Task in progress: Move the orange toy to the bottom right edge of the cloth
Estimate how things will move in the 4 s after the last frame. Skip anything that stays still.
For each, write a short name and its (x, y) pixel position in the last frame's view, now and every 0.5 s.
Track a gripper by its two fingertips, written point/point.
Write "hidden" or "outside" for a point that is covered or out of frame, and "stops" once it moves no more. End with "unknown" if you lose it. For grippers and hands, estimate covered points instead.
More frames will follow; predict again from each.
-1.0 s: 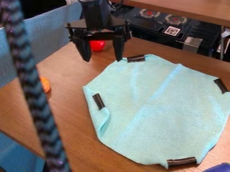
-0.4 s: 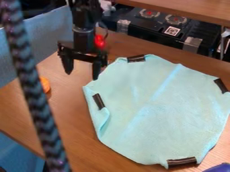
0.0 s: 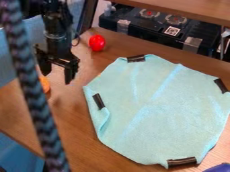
orange toy: (40, 86) (40, 86) (39, 86) (39, 87) (40, 88) (74, 84) (113, 93) (149, 111) (166, 125)
black robot gripper: (45, 76)/(67, 84) (37, 77)/(58, 86) (33, 80)/(52, 89) (35, 85)/(52, 93) (37, 87)/(53, 94) (71, 82)/(87, 87) (109, 91)/(127, 99) (145, 108)/(164, 120) (161, 121)/(182, 136)

